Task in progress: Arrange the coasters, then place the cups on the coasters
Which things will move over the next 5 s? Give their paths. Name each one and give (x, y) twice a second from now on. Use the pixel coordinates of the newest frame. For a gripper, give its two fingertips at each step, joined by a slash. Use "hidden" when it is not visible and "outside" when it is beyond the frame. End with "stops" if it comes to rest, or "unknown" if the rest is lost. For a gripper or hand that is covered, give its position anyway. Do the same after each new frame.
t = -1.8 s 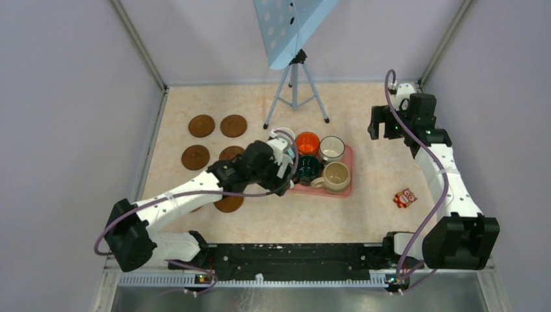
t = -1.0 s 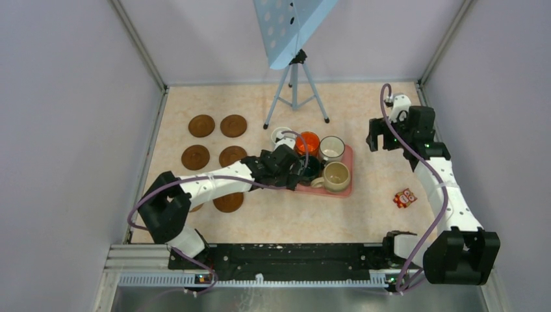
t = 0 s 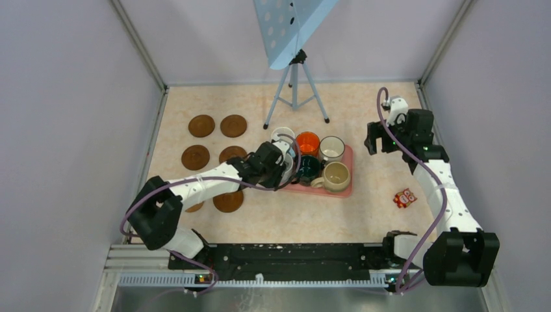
pale blue-white mug: (284, 166) (283, 166) (264, 149) (237, 117) (226, 106) (231, 110) (232, 112) (232, 118) stops
robot's left gripper: (268, 178)/(279, 183) (272, 179)/(275, 181) (259, 175)/(262, 176) (227, 126)/(230, 127) (221, 119)/(223, 120) (224, 122)/(227, 123) (225, 123)/(227, 124) (224, 128)/(227, 129) stops
robot's right gripper: (366, 142)/(389, 135) (366, 143)/(388, 136) (366, 143)/(388, 136) (363, 150)/(384, 143) (358, 150)/(378, 143) stops

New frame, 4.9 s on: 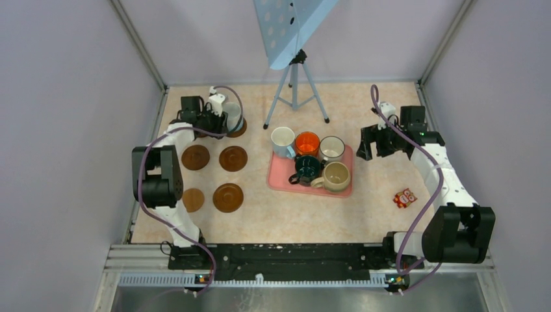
light blue mug: (283, 142) (283, 142) (283, 142) hidden hidden (283, 142) (283, 142) (283, 142) (257, 128) (208, 103) (197, 99)
robot's left gripper: (221, 128)/(229, 132) (211, 117)/(225, 121) (257, 128)/(276, 137) (276, 147)/(297, 154) (274, 147)/(292, 152) (272, 153)/(282, 156) (271, 151)/(280, 155) (276, 154)/(278, 155) (251, 142)/(254, 143) (207, 118)/(209, 119) (193, 115)/(195, 115)

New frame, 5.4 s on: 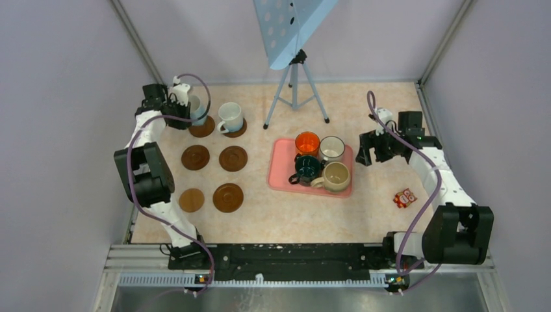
robot's left gripper: (189, 123)/(191, 124) (191, 128)/(194, 129) (191, 128)/(194, 129) (187, 125)/(195, 128) (182, 124)/(195, 129) (181, 123)/(193, 128) (184, 123)/(196, 129) (182, 125)/(193, 131) (180, 125)/(194, 132) (171, 111)/(192, 119) (226, 136)/(241, 152)

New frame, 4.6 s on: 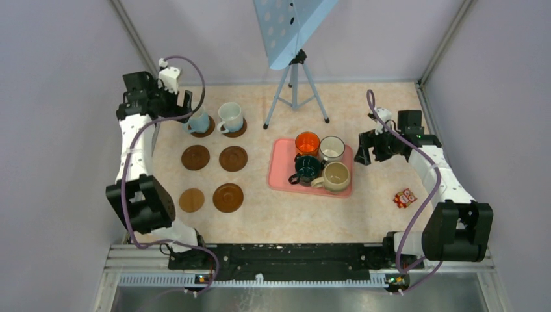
dark green mug: (307, 169) (307, 169) (308, 169) (308, 169) (297, 166) (258, 138) (223, 141) (192, 149) stops
robot's left gripper: (170, 104)/(192, 112) (246, 157)/(259, 173) (283, 173)/(294, 190) (290, 174)/(297, 182) (283, 178)/(285, 180) (250, 155)/(252, 157) (209, 153)/(211, 154) (182, 163)/(184, 164) stops

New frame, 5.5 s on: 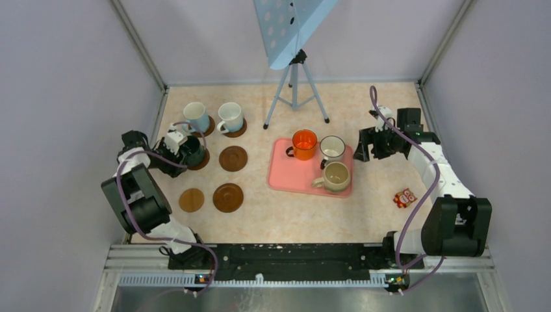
orange mug: (304, 145) (304, 145) (304, 145) (304, 145) (308, 145) (309, 145) (296, 148) (266, 148) (236, 147) stops
robot's left gripper: (176, 160)/(187, 169) (166, 135)/(184, 149) (229, 131)/(242, 147) (273, 153)/(283, 169) (295, 148)/(300, 156) (296, 153)/(297, 155) (285, 161)/(287, 163) (254, 153)/(256, 154) (227, 162)/(230, 163) (224, 158)/(226, 160) (224, 158)/(226, 159)

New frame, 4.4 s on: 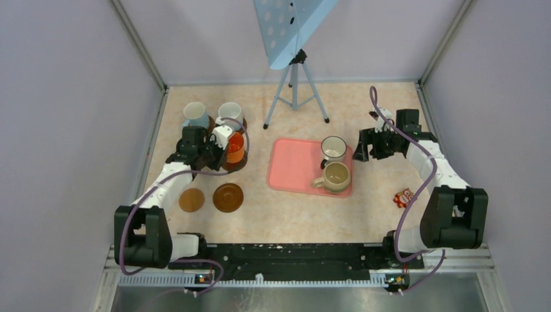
beige mug: (335, 177) (335, 177) (335, 177) (335, 177) (335, 177) (335, 177) (335, 177) (336, 177) (338, 179) (331, 178) (313, 178)
robot's left gripper: (224, 158)/(226, 160) (224, 158)/(227, 159) (222, 158)/(226, 162) (217, 158)/(224, 163) (213, 158)/(223, 167) (215, 138)/(230, 156) (270, 156)/(279, 176) (312, 179)/(315, 195) (320, 186)/(322, 191) (319, 185)/(320, 188) (293, 184)/(295, 188)

